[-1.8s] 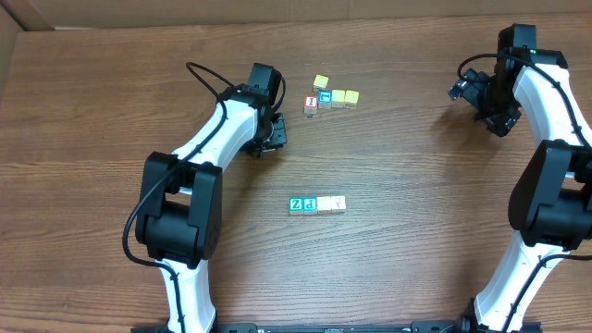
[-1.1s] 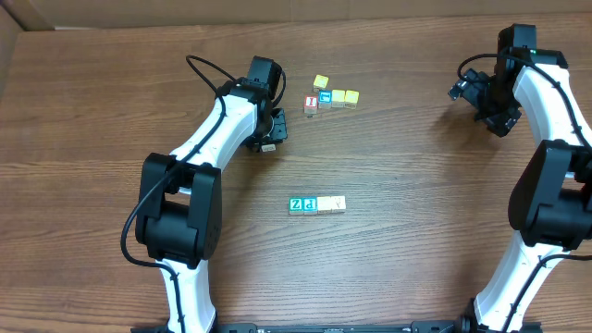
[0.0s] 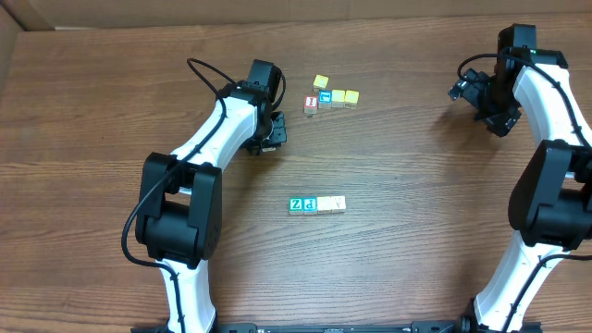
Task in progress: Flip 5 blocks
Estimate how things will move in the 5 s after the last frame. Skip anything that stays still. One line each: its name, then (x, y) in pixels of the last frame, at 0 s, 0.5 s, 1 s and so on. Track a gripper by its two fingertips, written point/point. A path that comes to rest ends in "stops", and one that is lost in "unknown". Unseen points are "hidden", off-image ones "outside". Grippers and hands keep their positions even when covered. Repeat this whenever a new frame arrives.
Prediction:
white patterned block: (268, 144) (266, 148) (268, 170) (270, 198) (271, 209) (275, 208) stops
robot's left gripper: (263, 142)/(273, 140) (262, 147)/(270, 146) (254, 159)/(260, 159) (273, 197)/(278, 197) (271, 206)/(277, 206) (275, 205)/(279, 205) (273, 206)/(282, 206) (271, 207)/(282, 206) (260, 199)/(271, 197) (255, 211)/(256, 211) (263, 218)/(263, 218)

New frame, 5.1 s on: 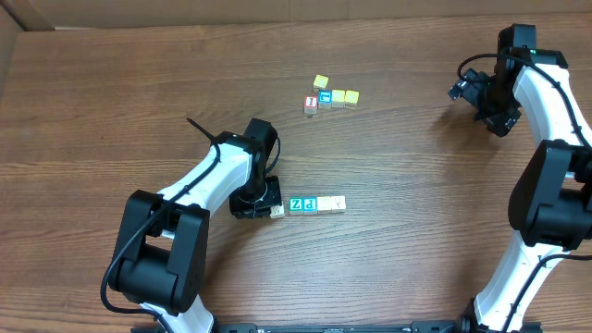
robot's left gripper: (264, 216)/(264, 216) (266, 213)/(266, 213) (268, 208)/(268, 208) (271, 207)/(272, 207) (259, 199)/(259, 198) (281, 221)/(281, 221) stops

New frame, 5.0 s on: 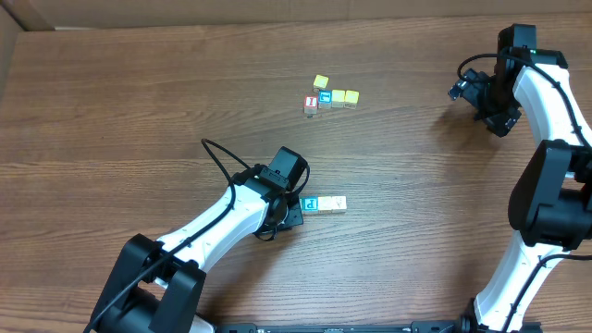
robot's left gripper: (283, 223)/(283, 223) (283, 223)/(283, 223) (283, 223)/(284, 223) (283, 223)/(284, 222) (284, 221)/(285, 221) (282, 217)/(282, 217) (245, 183)/(245, 183) (217, 169)/(221, 167) (223, 178)/(224, 178) (219, 180)/(220, 180) (215, 183)/(215, 183)
robot's right gripper: (454, 99)/(487, 126) (454, 99)/(487, 126) (454, 99)/(487, 126) (454, 99)/(487, 126) (454, 99)/(487, 126) (454, 99)/(487, 126) (454, 99)/(487, 126) (455, 92)/(487, 119) (461, 121)/(462, 121) (395, 147)/(395, 147) (373, 168)/(373, 168)

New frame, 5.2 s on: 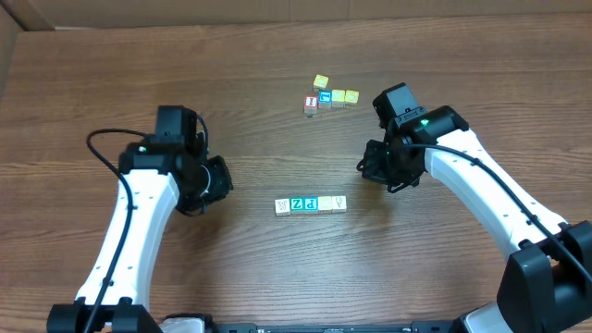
robot's left gripper: (222, 192)/(222, 192) (248, 200)/(248, 200) (256, 207)/(256, 207) (264, 209)/(264, 209) (264, 209)/(264, 209) (267, 213)/(267, 213) (268, 210)/(268, 210) (270, 206)/(270, 206) (272, 205)/(272, 205) (271, 203)/(271, 203) (271, 200)/(271, 200)
robot's right gripper: (373, 176)/(373, 176) (376, 186)/(376, 186) (374, 191)/(374, 191) (369, 193)/(369, 193) (356, 200)/(356, 200) (350, 204)/(350, 204) stops

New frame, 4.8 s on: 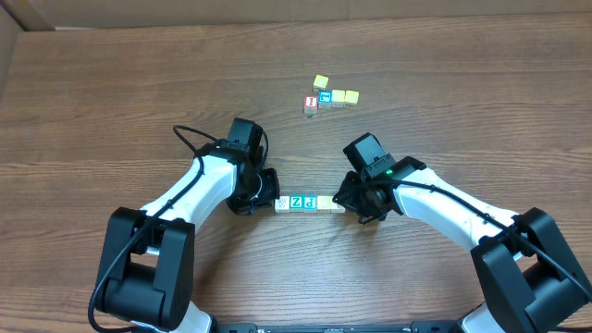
white patterned block: (282, 204) (280, 198) (279, 191) (279, 184) (280, 187) (280, 191) (280, 192) (280, 192) hidden hidden hidden
green Z block: (296, 203) (294, 201) (291, 197) (288, 194) (282, 199) (281, 205) (281, 206) (281, 206) hidden hidden hidden
blue P block: (310, 203) (306, 204) (302, 203) (296, 203) (282, 212) (276, 221) (275, 222) (275, 222) hidden hidden hidden
pale yellow block: (324, 203) (320, 207) (314, 211) (304, 214) (281, 227) (270, 236) (268, 238) (268, 238) (268, 238) (268, 238) hidden
white letter block: (338, 203) (333, 211) (327, 218) (313, 224) (297, 237) (294, 240) (294, 240) (294, 240) (294, 240) (294, 240) hidden
robot's left gripper: (271, 202)/(271, 202) (270, 194)/(271, 194) (271, 184)/(271, 184) (271, 175)/(271, 175) (274, 172)/(274, 172) (270, 179)/(271, 179) (233, 129)/(237, 128) (222, 149)/(222, 149) (224, 167)/(224, 167) stops
robot's right gripper: (347, 203)/(348, 204) (343, 209)/(345, 210) (334, 222)/(336, 223) (321, 232)/(322, 233) (311, 237)/(312, 238) (310, 231)/(311, 232) (309, 198)/(324, 202) (294, 203)/(311, 204) (272, 200)/(288, 199) (249, 225)/(264, 221) (234, 236)/(247, 231)

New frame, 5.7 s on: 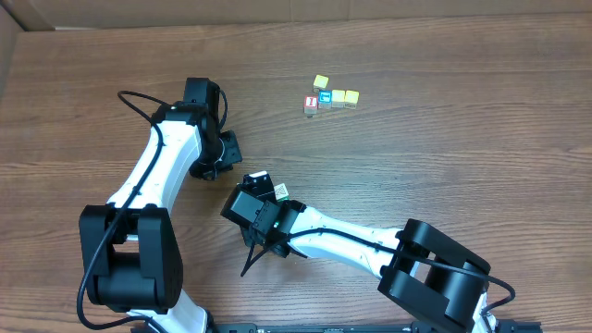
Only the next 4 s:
robot's left gripper: (226, 166)/(226, 166) (226, 166)/(226, 166) (251, 185)/(251, 185) (262, 205)/(262, 205) (270, 206)/(270, 206) (272, 202)/(272, 202) (270, 205)/(270, 205) (270, 207)/(270, 207) (273, 203)/(273, 203)
robot's right gripper: (254, 221)/(265, 218) (252, 211)/(264, 208) (319, 173)/(324, 173) (311, 180)/(312, 180) (301, 189)/(301, 189) (297, 190)/(297, 190) (295, 193)/(295, 193) (299, 199)/(299, 199) (299, 201)/(299, 201)

